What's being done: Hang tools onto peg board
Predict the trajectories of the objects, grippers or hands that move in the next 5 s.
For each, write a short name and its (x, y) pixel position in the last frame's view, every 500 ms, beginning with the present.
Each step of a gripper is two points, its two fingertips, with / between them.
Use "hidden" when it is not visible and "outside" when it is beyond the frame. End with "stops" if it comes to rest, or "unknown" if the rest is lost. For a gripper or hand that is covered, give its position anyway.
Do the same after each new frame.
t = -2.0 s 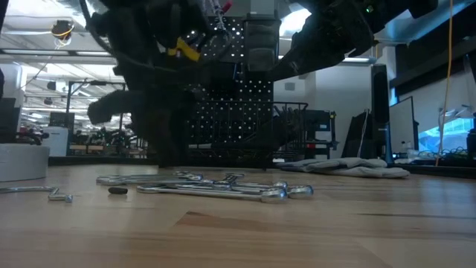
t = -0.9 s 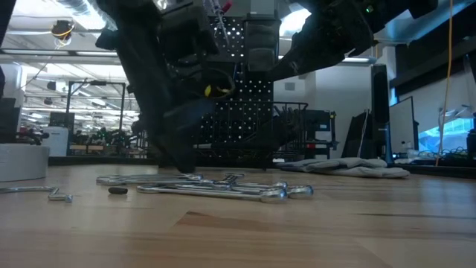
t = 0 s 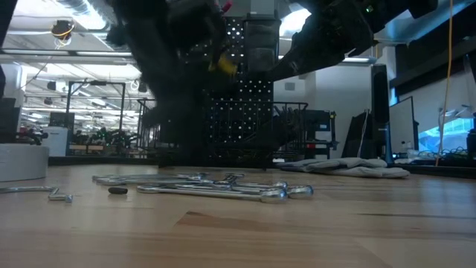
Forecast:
silver combination wrench: (141, 178) (140, 178) (138, 178) (132, 177) stops
robot's left gripper: (209, 160)/(207, 163) (205, 137)/(210, 136) (194, 174)/(206, 177) (198, 180)/(202, 184) (204, 180)/(204, 180) (205, 167)/(205, 167) (170, 141)/(170, 141) (161, 154)/(161, 154) (155, 172)/(155, 172) (162, 165)/(162, 165) (158, 177)/(158, 177)
robot's right gripper: (267, 68)/(266, 69) (268, 69)/(267, 71) (268, 69)/(267, 71) (268, 69)/(267, 71) (269, 71)/(268, 73) (271, 73)/(269, 75) (271, 76)/(269, 77) (260, 104)/(259, 103) (258, 103)/(257, 102) (258, 103)/(257, 102) (258, 124)/(257, 122)

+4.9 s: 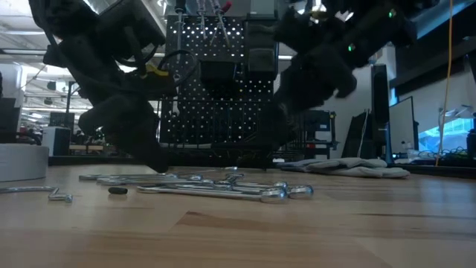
silver combination wrench: (199, 172) (199, 172) (199, 172) (198, 168) (197, 164) (196, 162) (197, 148) (207, 107) (214, 59) hidden hidden
robot's left gripper: (158, 177)/(158, 177) (156, 178)/(156, 178) (157, 178)/(157, 179) (157, 178)/(157, 178) (159, 178)/(159, 178) (161, 176)/(161, 176) (169, 152)/(166, 154) (165, 102)/(163, 103) (155, 63)/(153, 60) (149, 29)/(145, 19) outside
robot's right gripper: (258, 110)/(257, 109) (245, 154)/(241, 139) (235, 166)/(226, 148) (226, 167)/(218, 150) (221, 159)/(220, 158) (222, 158)/(221, 157) (224, 154)/(224, 153) (229, 111)/(229, 110) (238, 68)/(238, 68) outside outside

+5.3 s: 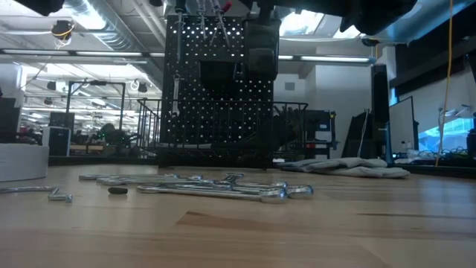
silver combination wrench: hidden hidden hidden hidden (165, 21) (165, 50) (166, 79) (165, 80) (168, 84) stops
robot's left gripper: outside outside outside outside (168, 31)/(168, 31) (168, 56)/(168, 56) (165, 83)/(165, 83) (166, 83)/(166, 83) (172, 91)/(172, 91) stops
robot's right gripper: outside outside outside outside (240, 14)/(239, 21) (246, 24)/(245, 31) stops

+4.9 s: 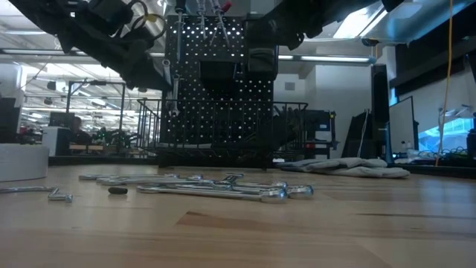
silver combination wrench: (169, 85) (172, 92) (178, 91) (177, 91) (171, 94) (172, 94) stops
robot's left gripper: (171, 90)/(171, 90) (174, 96)/(175, 96) (180, 95)/(181, 95) (179, 94)/(179, 94) (176, 95)/(180, 94) (159, 70)/(162, 68) (145, 59)/(140, 52) (124, 83)/(113, 74) (132, 140)/(124, 140) (139, 170)/(133, 172) (143, 171)/(137, 171)
robot's right gripper: (246, 25)/(245, 32) (246, 25)/(245, 32) (246, 26)/(245, 32) (247, 27)/(246, 33) (248, 30)/(247, 36) (248, 30)/(247, 36) (248, 29)/(247, 36) (258, 21)/(255, 33) (276, 53)/(272, 62) (275, 61)/(272, 68) (276, 62)/(272, 68)

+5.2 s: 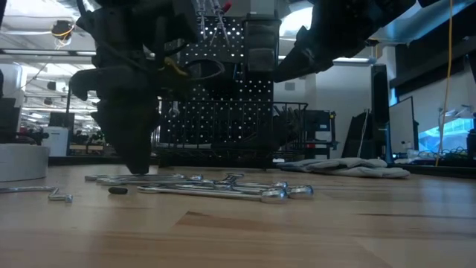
silver combination wrench: (135, 177) (136, 177) (138, 177) (121, 175) (98, 177) (91, 179) (94, 178) (98, 178) (95, 172) (109, 120) (135, 66)
robot's left gripper: (144, 171)/(139, 172) (145, 181)/(141, 183) (143, 182)/(142, 182) (146, 147)/(146, 147) (146, 94)/(146, 94) (109, 140)/(96, 140) (91, 179)/(73, 182) (91, 187)/(84, 188) (93, 175)/(91, 175) (112, 121)/(110, 121) (137, 63)/(137, 63)

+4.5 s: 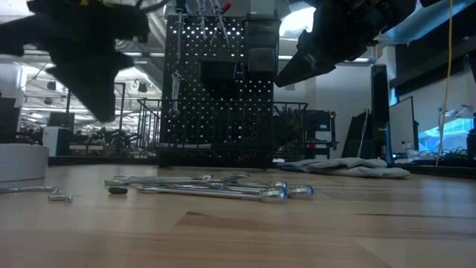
silver combination wrench: (109, 120) (135, 66) (158, 50) (158, 60) (159, 70) (159, 77) (158, 82) (157, 86) (159, 88) (166, 90) (173, 92)
robot's left gripper: (112, 121)/(110, 121) (137, 63)/(137, 63) (153, 51)/(154, 52) (164, 58)/(165, 58) (161, 76)/(162, 77) (154, 82)/(155, 82) (154, 84)/(155, 84) (154, 90)/(156, 90) (158, 88)/(160, 88) (162, 96)/(165, 96) (166, 87)/(173, 88)
robot's right gripper: (278, 68)/(275, 73) (279, 68)/(275, 74) (278, 69)/(275, 74) (283, 77)/(280, 81) stops

